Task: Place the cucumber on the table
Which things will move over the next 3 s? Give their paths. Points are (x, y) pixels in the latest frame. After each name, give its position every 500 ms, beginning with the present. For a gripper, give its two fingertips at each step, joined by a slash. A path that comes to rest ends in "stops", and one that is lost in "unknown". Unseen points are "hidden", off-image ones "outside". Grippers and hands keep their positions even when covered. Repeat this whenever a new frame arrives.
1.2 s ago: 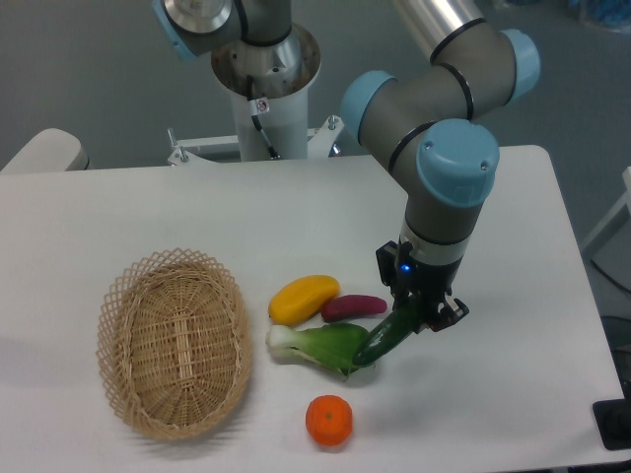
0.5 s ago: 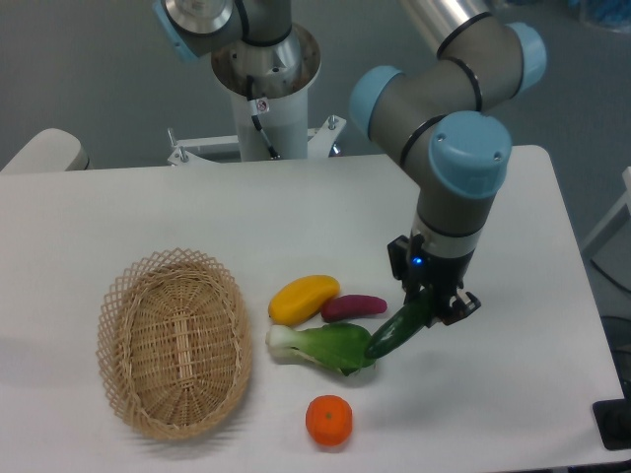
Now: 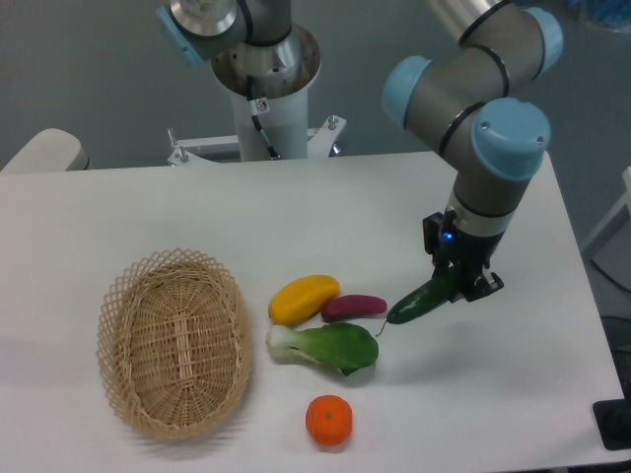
green cucumber: (434, 294) (447, 294) (456, 282) (463, 273) (463, 277) stops
gripper: (455, 297)/(439, 279) (471, 300)/(459, 282) (476, 292)/(470, 273) (478, 282)/(472, 263) (480, 286)/(470, 260) (487, 304)/(460, 261) (459, 343)/(414, 304)

